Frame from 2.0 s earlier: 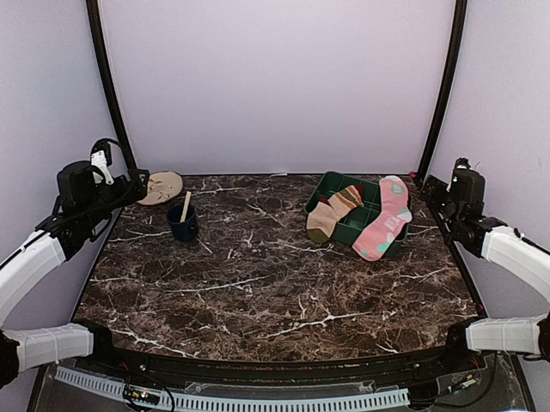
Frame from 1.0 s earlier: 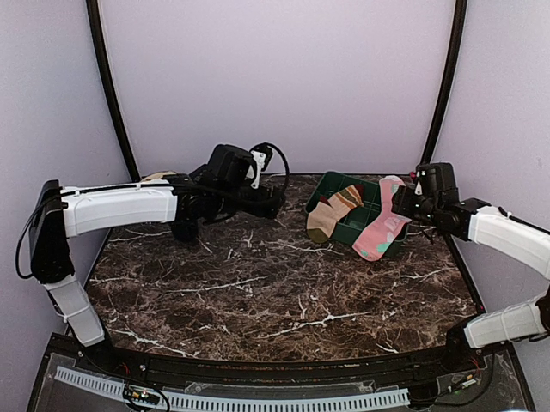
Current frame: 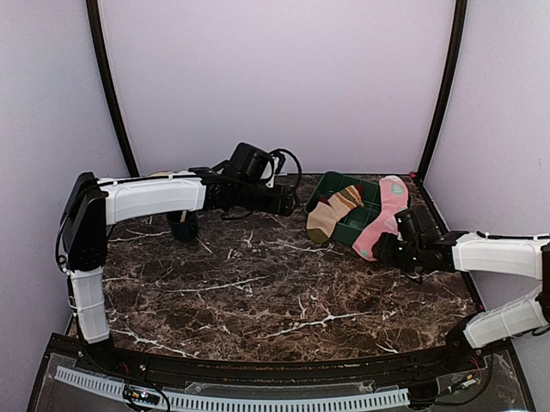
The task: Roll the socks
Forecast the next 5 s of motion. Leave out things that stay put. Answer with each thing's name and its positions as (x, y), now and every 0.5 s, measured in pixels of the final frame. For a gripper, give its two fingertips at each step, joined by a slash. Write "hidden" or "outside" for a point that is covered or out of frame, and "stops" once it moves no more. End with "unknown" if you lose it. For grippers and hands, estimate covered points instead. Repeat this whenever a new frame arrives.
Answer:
pink sock with mint patches: (387, 221) (386, 220) (383, 216) (371, 222) (345, 251) (299, 285) (270, 291) stops
robot's left gripper: (274, 198)/(298, 203) (268, 204)/(293, 208) (268, 206)/(292, 211) (263, 196)/(288, 199) (233, 223)/(258, 225) (205, 249)/(231, 250) (200, 255)/(226, 255) (211, 276)/(237, 275) (205, 299)/(227, 298) (203, 304)/(225, 302) (203, 307)/(223, 306)
robot's right gripper: (374, 248)/(392, 256) (369, 243)/(385, 251) (374, 245)/(375, 246) (375, 214)/(375, 214) (319, 266)/(319, 266) (238, 306)/(241, 307) (215, 287)/(234, 293) (275, 284)/(296, 284) (317, 270)/(340, 270) (320, 268)/(341, 269) (313, 264)/(333, 267)

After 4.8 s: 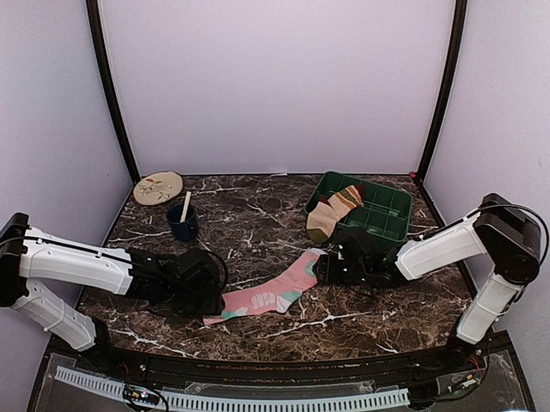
pink sock with mint patches: (273, 292) (273, 292) (273, 292) (272, 289) (265, 289) (256, 294) (248, 298) (245, 299) (243, 300) stops
robot's left gripper: (203, 306)/(224, 305) (202, 310)/(223, 310) (202, 311)/(222, 311) (206, 310)/(226, 310) (208, 308)/(228, 309) (205, 310)/(224, 310) (201, 309)/(218, 308) (198, 316)/(203, 316) (203, 317)/(204, 317) stops
robot's right gripper: (315, 267)/(336, 269) (316, 263)/(328, 265) (322, 261)/(322, 261) (310, 251)/(310, 251) (275, 252)/(275, 252) (250, 272)/(250, 272) (240, 280)/(240, 280) (235, 280)/(235, 280) (223, 291)/(223, 291) (220, 300)/(220, 300) (214, 305)/(216, 303)

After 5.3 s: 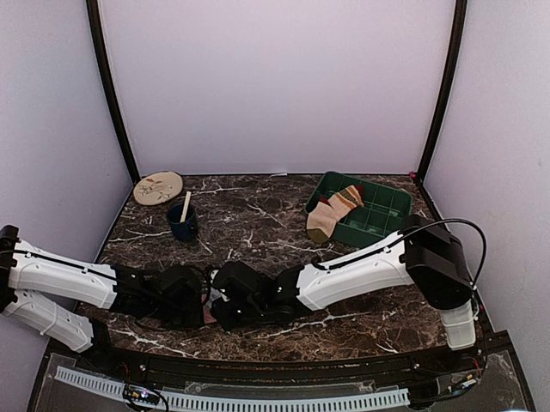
pink sock with mint patches: (242, 303) (242, 303) (242, 303) (242, 303) (242, 303) (241, 304) (242, 303) (243, 302) (247, 294) (246, 294) (249, 290)
robot's left gripper: (201, 319)/(202, 318) (199, 318)/(200, 318) (195, 300)/(200, 299) (214, 292)/(222, 292) (216, 302)/(223, 302) (208, 310)/(215, 310) (211, 311)/(217, 311) (212, 311)/(217, 311) (216, 298)/(222, 299) (216, 285)/(225, 287) (219, 280)/(228, 282)
robot's right gripper: (211, 313)/(218, 309) (206, 318)/(218, 311) (212, 305)/(227, 297) (246, 289)/(267, 282) (260, 297)/(277, 291) (265, 300)/(282, 295) (269, 296)/(286, 293) (260, 268)/(278, 265) (273, 294)/(288, 291) (267, 319)/(277, 316) (270, 332)/(282, 327)

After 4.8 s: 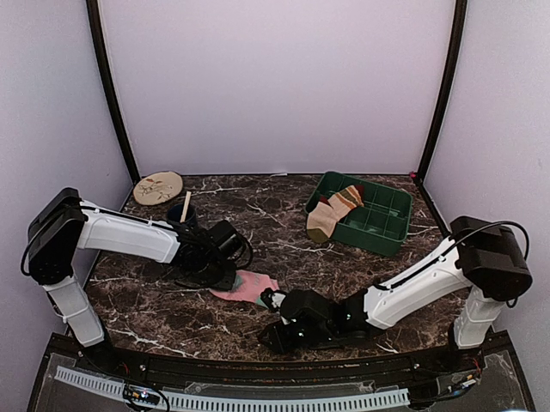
pink sock with mint patches: (247, 289) (253, 290) (278, 296) (284, 299) (287, 301) (287, 301) (284, 300) (282, 297) (282, 295) (285, 293) (288, 291)
robot's left gripper: (219, 281)/(228, 282) (225, 281)/(232, 283) (257, 277)/(260, 281) (269, 276)/(271, 279) (273, 278)/(275, 283) (272, 278)/(275, 284) (274, 272)/(276, 278) (275, 270)/(277, 275) (274, 268)/(276, 273) (273, 271)/(276, 275) (272, 275)/(276, 278)
robot's right gripper: (259, 337)/(269, 333) (292, 292)/(307, 287) (307, 275)/(321, 269) (301, 293)/(310, 287) (298, 302)/(306, 297) (295, 305)/(302, 300) (297, 311)/(302, 308) (299, 322)/(304, 318) (300, 318)/(306, 314) (294, 306)/(306, 303) (282, 298)/(295, 297)

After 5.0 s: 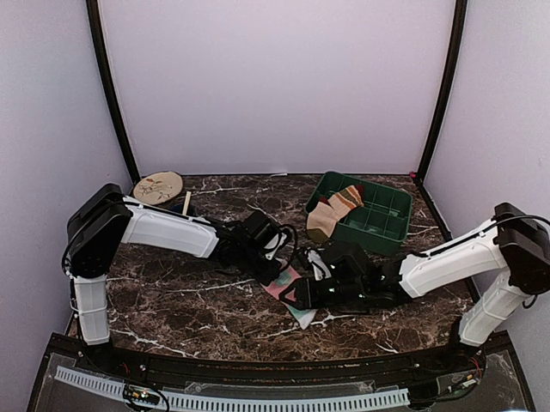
pink sock with mint patches: (289, 291) (289, 293) (292, 293) (293, 294) (293, 295) (294, 297) (295, 300) (293, 302) (291, 304) (288, 306) (286, 307)
robot's left gripper: (272, 275)/(276, 278) (267, 279)/(272, 282) (261, 285)/(266, 287) (261, 288)/(266, 290) (262, 290)/(267, 291) (263, 295)/(268, 296) (264, 299)/(269, 299) (263, 305)/(268, 304) (260, 309)/(264, 307) stops
robot's right gripper: (280, 297)/(293, 297) (288, 297)/(298, 300) (311, 286)/(320, 292) (306, 261)/(317, 266) (295, 282)/(306, 286) (316, 274)/(327, 280) (327, 279)/(340, 284) (325, 299)/(341, 305) (319, 300)/(335, 309) (319, 306)/(334, 316) (317, 308)/(330, 318)

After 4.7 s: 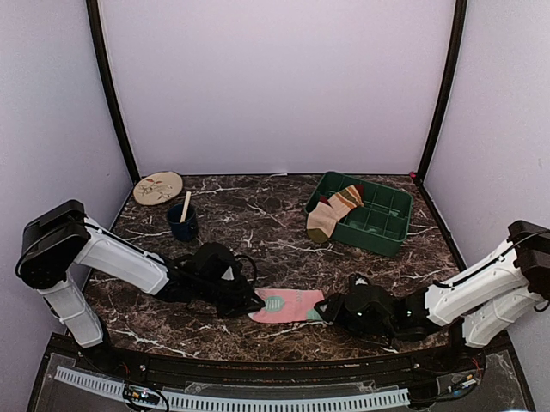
pink sock with mint patches: (287, 306) (285, 307) (282, 307) (282, 307) (283, 307) (281, 306) (275, 302) (271, 300) stops
robot's left gripper: (258, 309)/(262, 307) (251, 311)/(255, 308) (252, 312)/(256, 308) (253, 312)/(257, 309) (253, 312)/(257, 309) (253, 312)/(257, 309) (246, 312)/(251, 307) (228, 312)/(236, 305) (240, 274)/(250, 267) (268, 271)/(279, 260) (273, 257)/(282, 245)
robot's right gripper: (316, 307)/(330, 317) (320, 310)/(332, 321) (313, 311)/(324, 323) (315, 311)/(322, 323) (318, 312)/(322, 320) (320, 313)/(321, 314) (315, 300)/(315, 300) (312, 291)/(313, 291) (315, 288)/(315, 288) (310, 286)/(310, 286) (305, 287)/(306, 287)

